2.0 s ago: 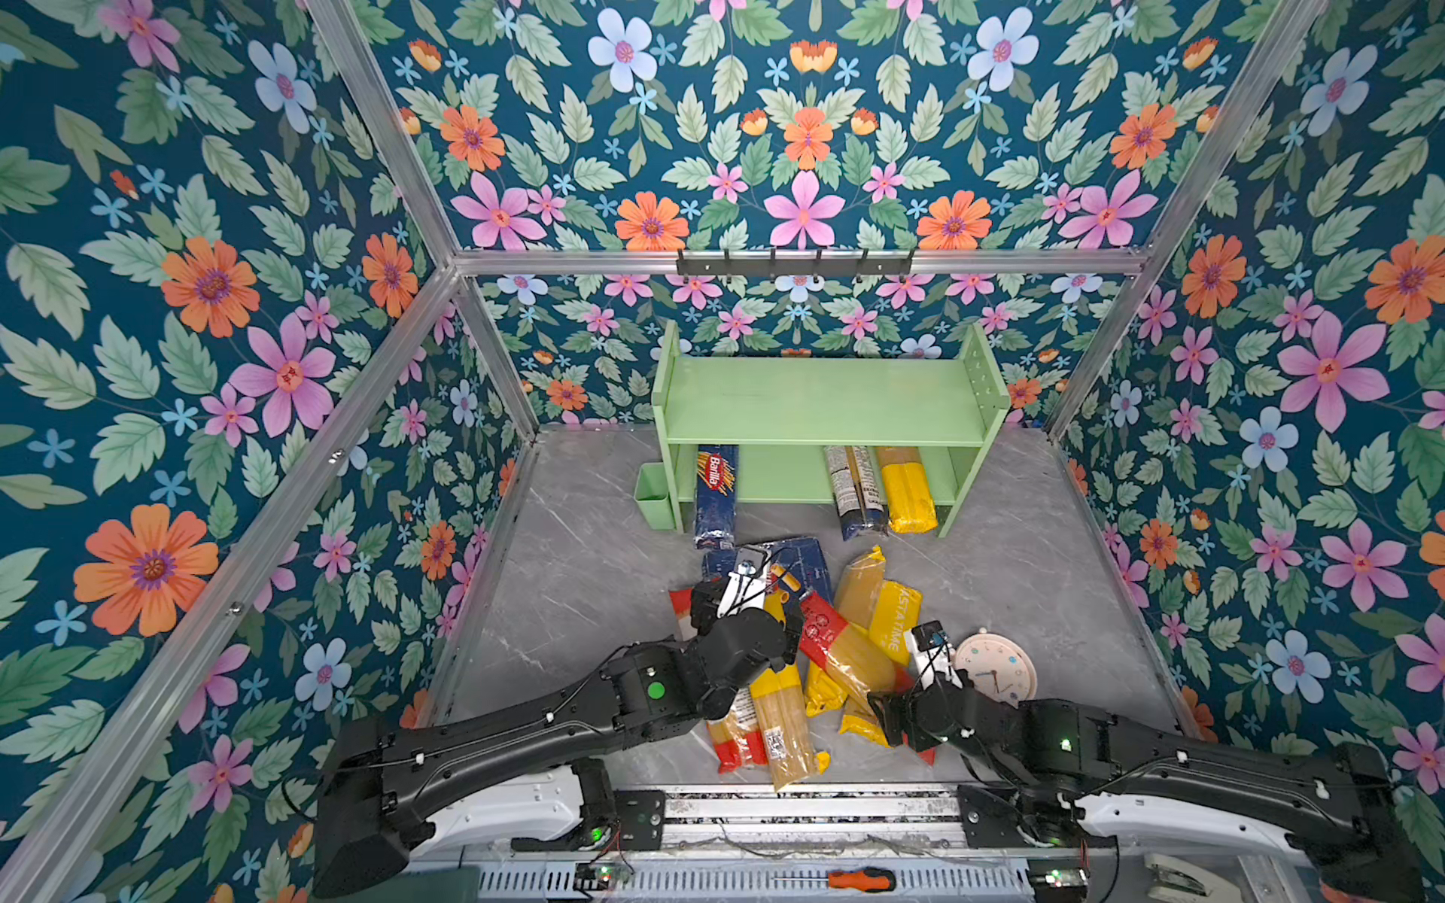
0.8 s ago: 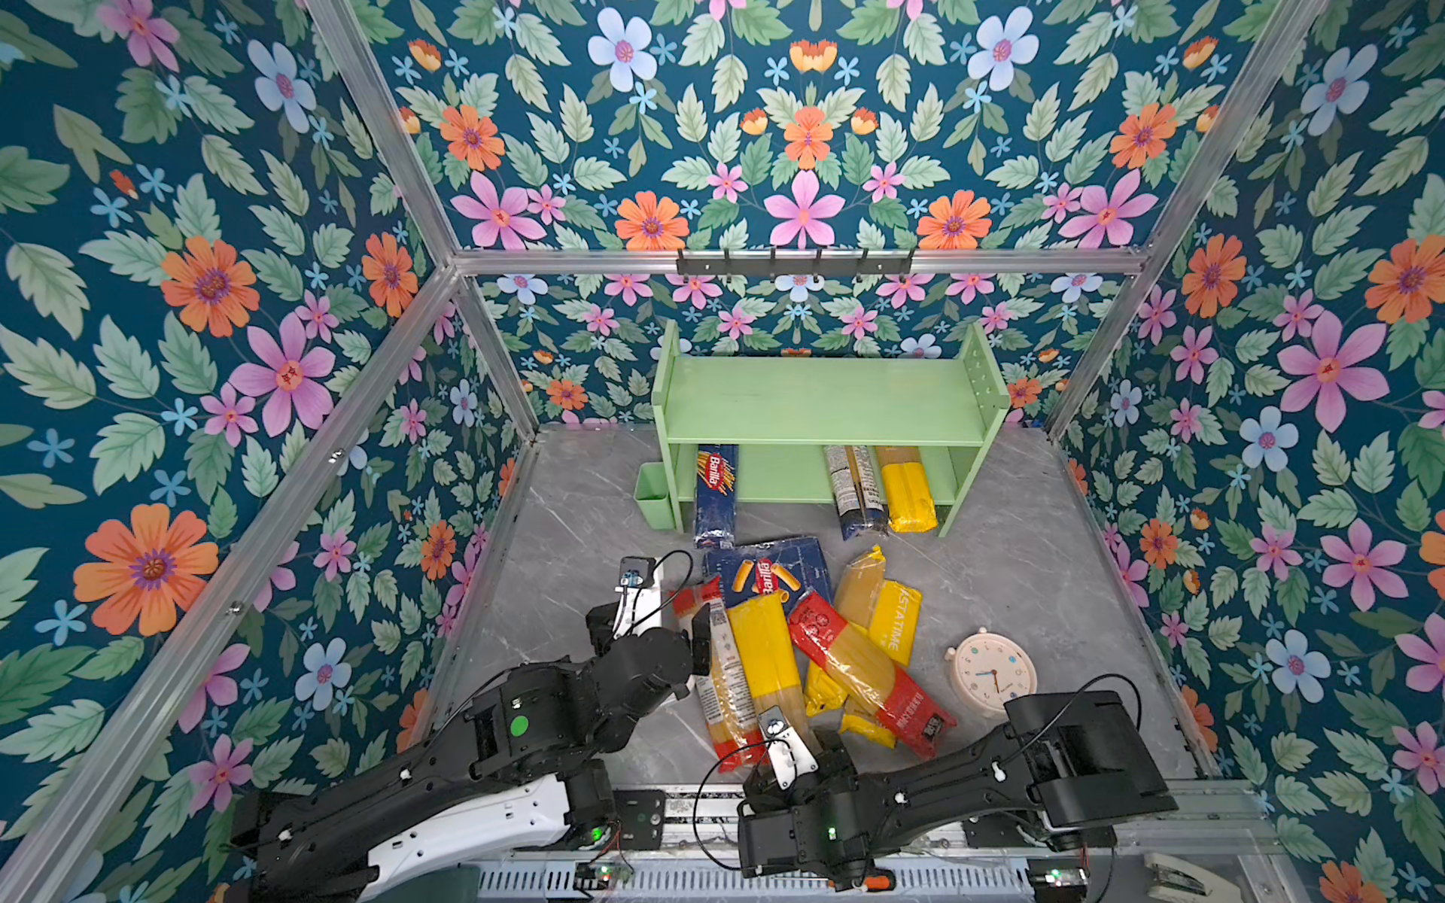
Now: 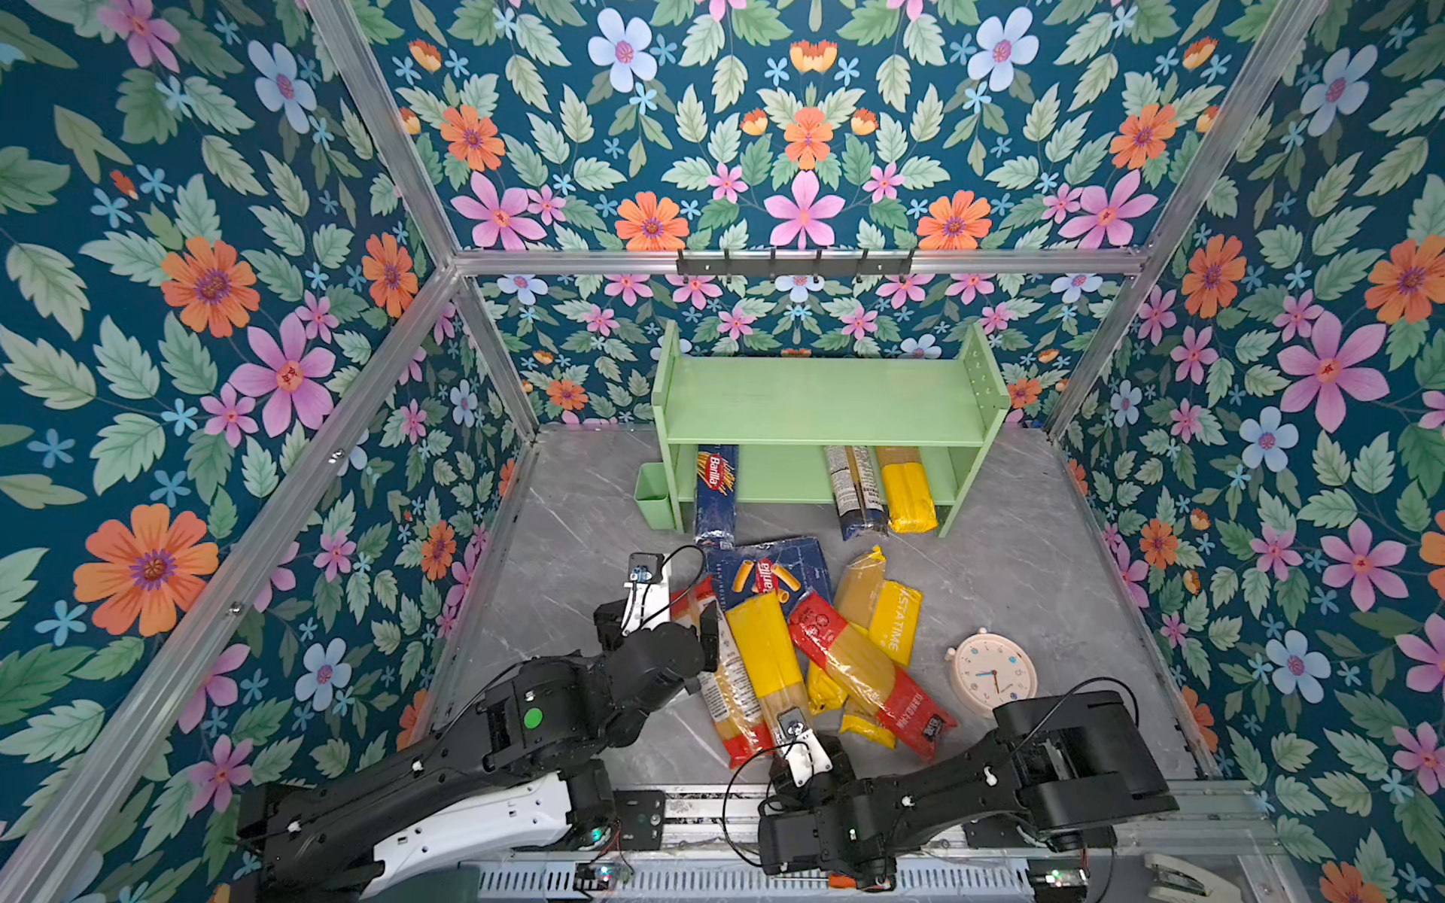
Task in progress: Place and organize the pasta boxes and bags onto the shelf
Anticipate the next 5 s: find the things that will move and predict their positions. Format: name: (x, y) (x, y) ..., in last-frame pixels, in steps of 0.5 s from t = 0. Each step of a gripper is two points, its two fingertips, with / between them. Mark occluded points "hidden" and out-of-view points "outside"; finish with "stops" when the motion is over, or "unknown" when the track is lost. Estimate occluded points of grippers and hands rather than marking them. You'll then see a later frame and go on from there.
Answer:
yellow spaghetti bag with barcode: (779, 686) (788, 680) (797, 653) (812, 599) (811, 535) (801, 500) (790, 485) stops
robot's left gripper: (646, 601)/(715, 606) (648, 599)/(717, 604) (649, 599)/(718, 603) (648, 598)/(717, 603) (636, 597)/(706, 602) (624, 592)/(696, 597) (615, 588)/(688, 592) (608, 590)/(682, 595) stops
robot's right gripper: (782, 753)/(818, 734) (799, 749)/(822, 735) (804, 732)/(828, 717) (820, 675)/(845, 665) (813, 604)/(838, 597) (797, 561)/(822, 556) (787, 543)/(811, 540) (789, 529)/(812, 527) (794, 520)/(817, 518) (777, 505)/(821, 504) (780, 515)/(831, 514)

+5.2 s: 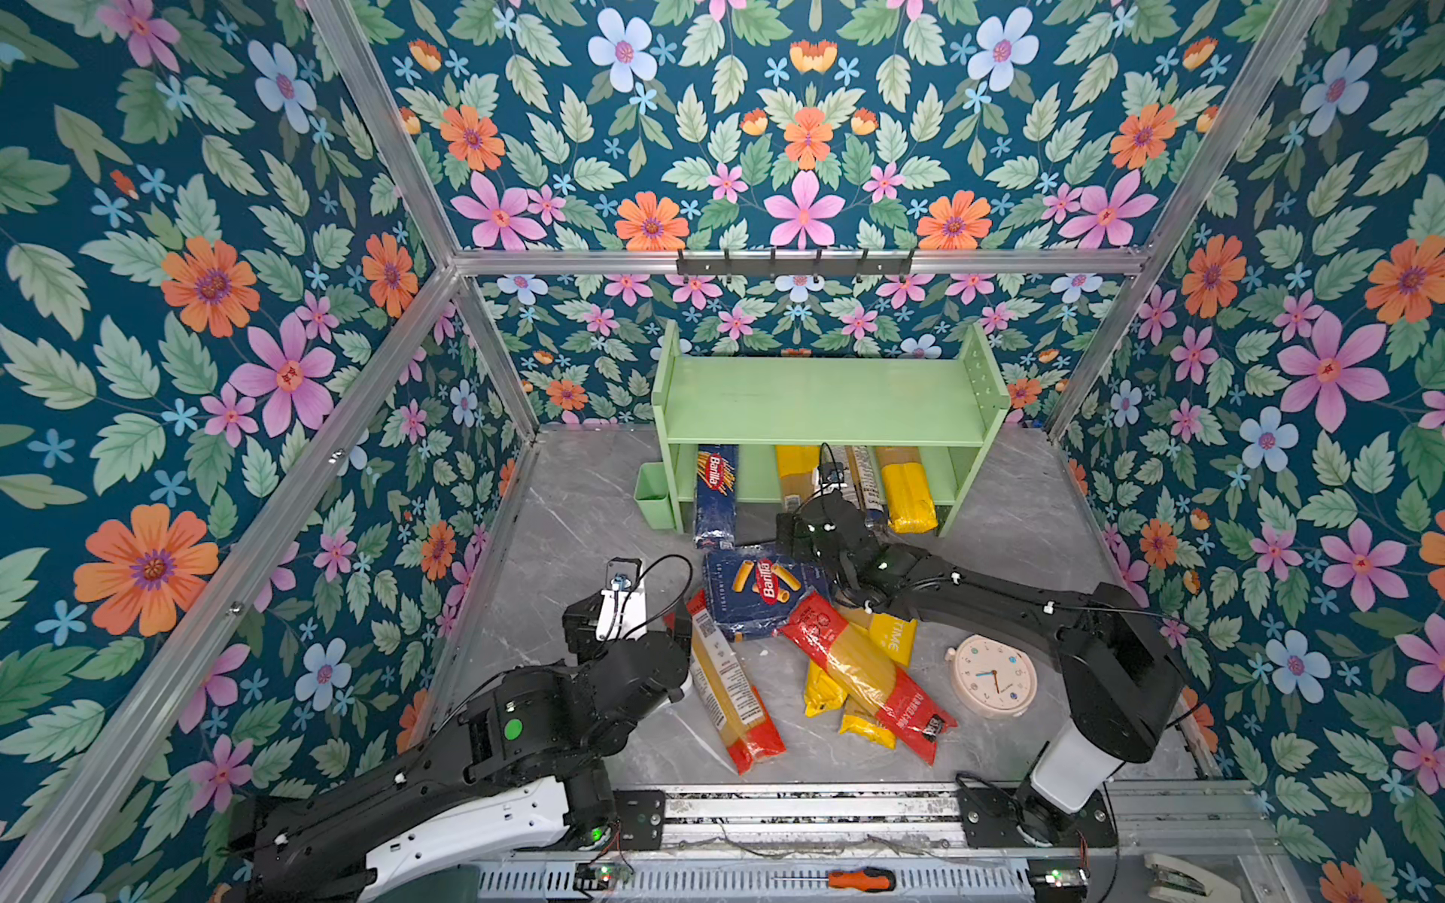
red-ended spaghetti bag with white label: (725, 682) (725, 682) (725, 682) (725, 682) (725, 682) (725, 682) (725, 682) (724, 680) (724, 677) (736, 667) (769, 624)
robot's left gripper: (609, 595)/(682, 601) (634, 595)/(704, 604) (668, 594)/(735, 604) (641, 601)/(710, 603) (607, 607)/(677, 604) (598, 610)/(667, 605) (604, 608)/(674, 605) stops
robot's right gripper: (780, 517)/(833, 515) (799, 555)/(855, 548) (810, 644)/(866, 622) (778, 713)/(832, 676) (714, 752)/(765, 707) (710, 748)/(761, 705) (722, 747)/(773, 706) (725, 734)/(764, 705) (740, 725)/(755, 712) (749, 721)/(765, 708) (785, 687)/(802, 676)

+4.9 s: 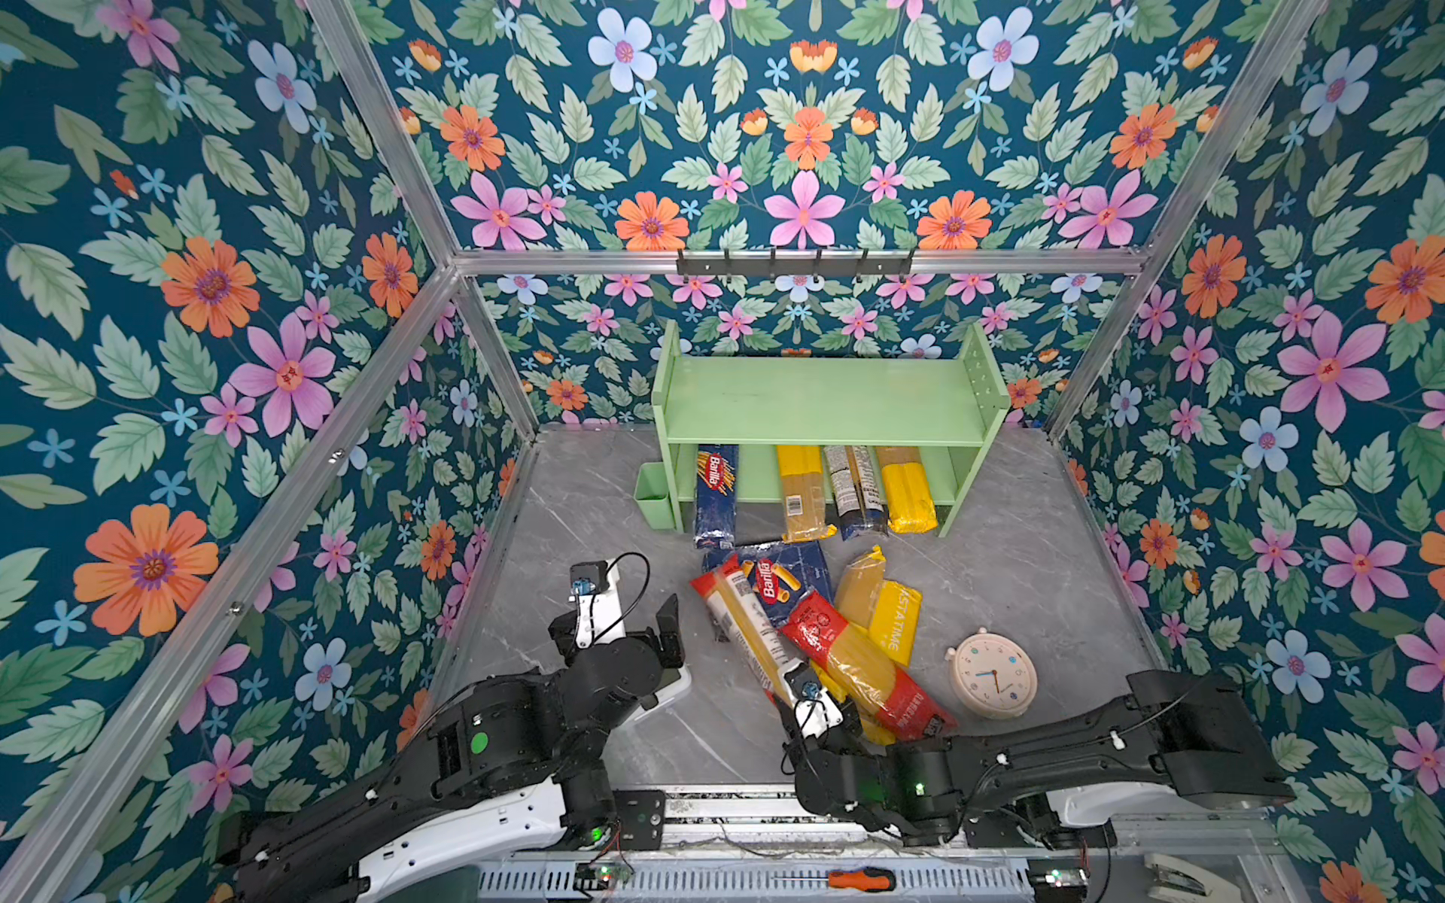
red-ended spaghetti bag with white label: (761, 637) (802, 573) (815, 521) (779, 495) (766, 488) (759, 482) (757, 479) (758, 480) (757, 485) stops
robot's left gripper: (606, 603)/(676, 600) (618, 600)/(688, 597) (611, 595)/(682, 593) (597, 593)/(668, 589) (580, 596)/(652, 593) (564, 597)/(636, 593) (559, 596)/(632, 593) (559, 597)/(632, 595) (555, 595)/(628, 593) (544, 592)/(618, 589) (544, 590)/(619, 585)
robot's right gripper: (776, 697)/(792, 685) (826, 634)/(845, 628) (816, 573)/(835, 569) (777, 548)/(795, 544) (754, 527)/(771, 525) (750, 521)/(767, 519) (747, 511)/(763, 510) (738, 515)/(783, 511) (743, 514)/(792, 511) (743, 521)/(794, 517) (751, 554)/(804, 544)

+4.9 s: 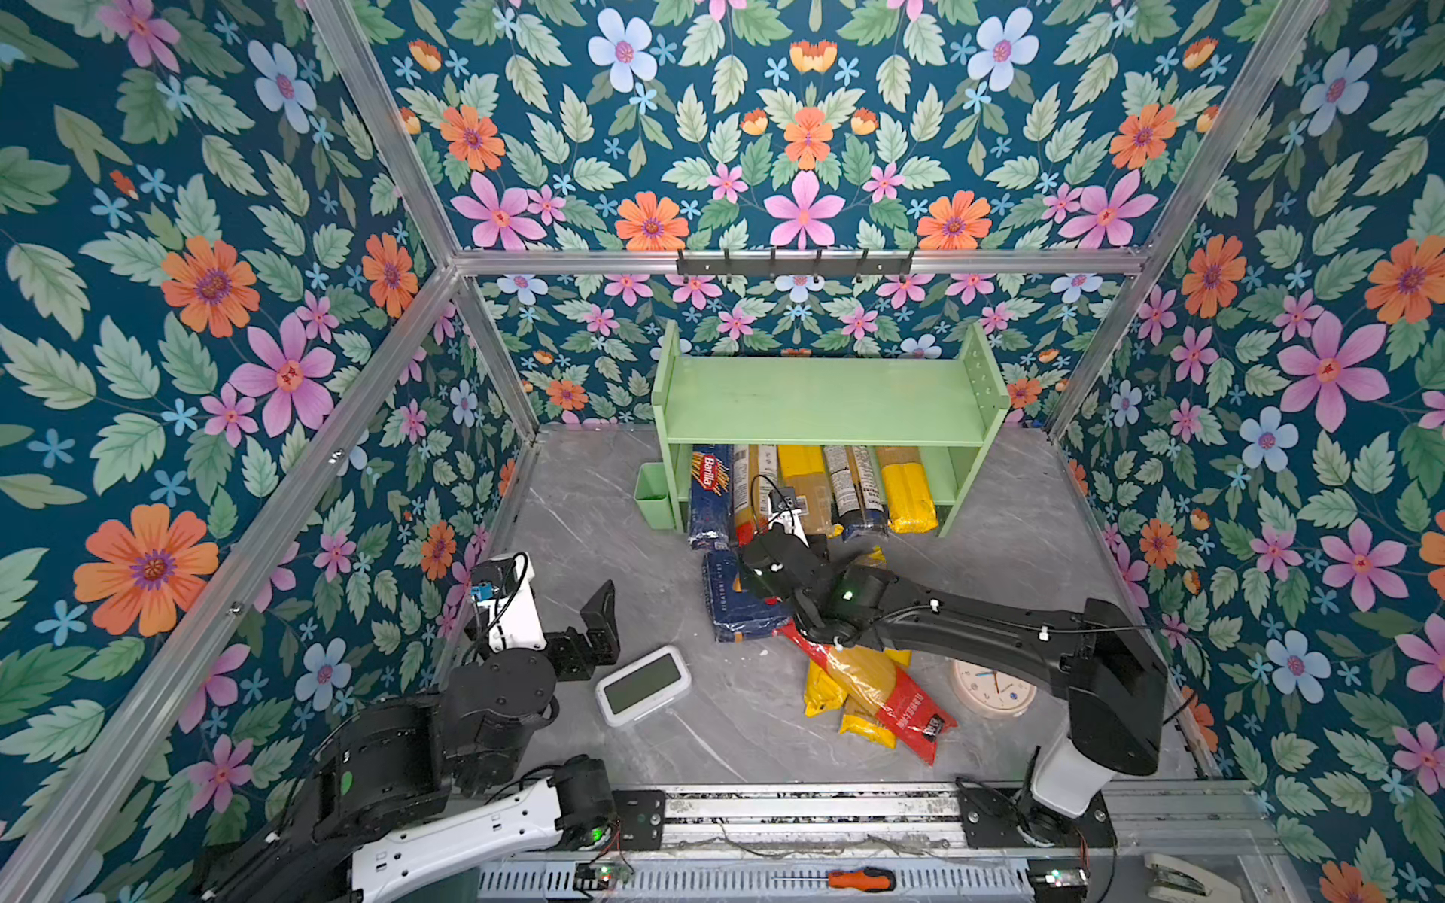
robot's left gripper: (538, 590)/(613, 585) (609, 584)/(682, 585) (716, 582)/(782, 592) (755, 605)/(816, 615) (760, 615)/(819, 625) (750, 619)/(808, 628) (745, 624)/(803, 632) (739, 626)/(797, 632) (742, 624)/(801, 630) (733, 623)/(792, 628) (718, 628)/(777, 631)
robot's right gripper: (746, 545)/(799, 537) (818, 595)/(872, 584) (897, 644)/(954, 639) (908, 672)/(968, 669) (898, 696)/(957, 689) (892, 704)/(952, 698) (876, 716)/(934, 710) (853, 713)/(910, 704) (869, 728)/(924, 720) (856, 718)/(913, 704) (857, 707)/(892, 697)

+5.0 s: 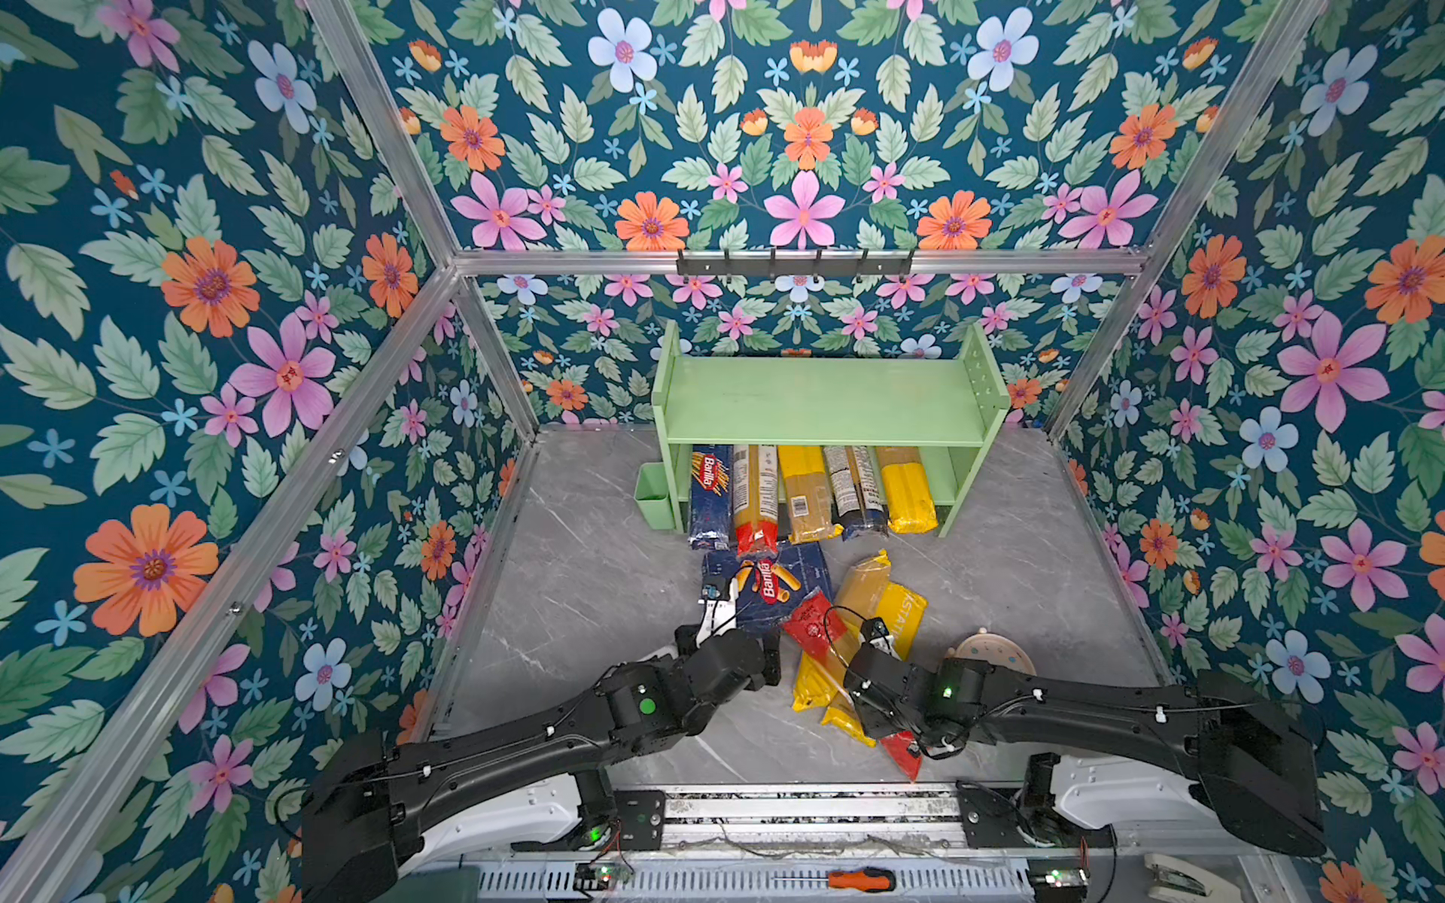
wide red spaghetti bag: (856, 682) (870, 670) (884, 657) (892, 627) (886, 534) (888, 433) (908, 357) (923, 368) (932, 372) (934, 385) (933, 391)
robot's left gripper: (718, 628)/(777, 631) (706, 624)/(766, 626) (706, 617)/(767, 620) (716, 598)/(779, 603) (722, 564)/(788, 573) (727, 545)/(795, 558) (723, 541)/(790, 552) (718, 539)/(784, 548) (717, 538)/(783, 547) (717, 538)/(784, 547) (709, 546)/(775, 553)
robot's right gripper: (857, 707)/(892, 697) (872, 696)/(889, 691) (885, 688)/(900, 684) (892, 656)/(906, 652) (884, 564)/(899, 561) (874, 445)/(890, 443) (901, 373)/(917, 372) (922, 385)/(937, 383) (933, 384)/(948, 383) (923, 383)/(971, 381) (915, 422)/(971, 417)

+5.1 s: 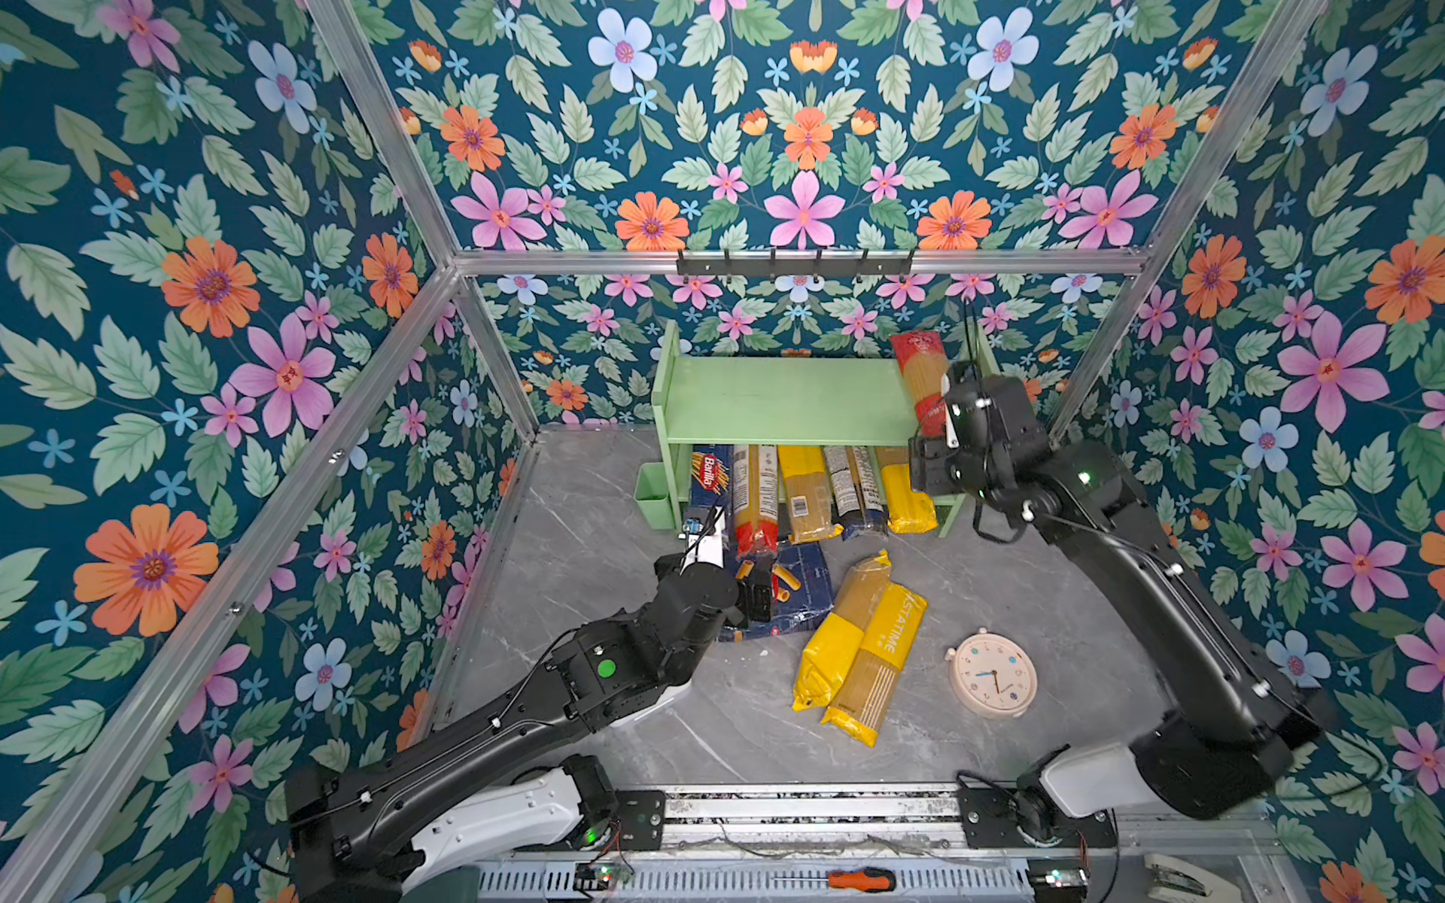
yellow spaghetti bag with clear end: (840, 630) (840, 630) (840, 630) (840, 630) (841, 630) (847, 632) (847, 632) (849, 632) (851, 630) (856, 639) (878, 643)
robot's left gripper: (704, 552)/(770, 557) (676, 600)/(738, 599) (655, 621)/(715, 616) (633, 620)/(695, 613) (633, 619)/(696, 614) (673, 612)/(735, 619) (689, 607)/(749, 621) (674, 606)/(735, 618) (671, 608)/(732, 620) (674, 607)/(735, 619) (686, 601)/(747, 613)
robot's right gripper: (913, 452)/(970, 447) (873, 605)/(927, 598) (836, 655)/(889, 652) (792, 659)/(847, 659) (798, 667)/(854, 669) (806, 663)/(861, 669) (808, 667)/(863, 671) (824, 670)/(862, 672) (835, 669)/(859, 672) (847, 682)/(863, 684) (870, 686)/(886, 688)

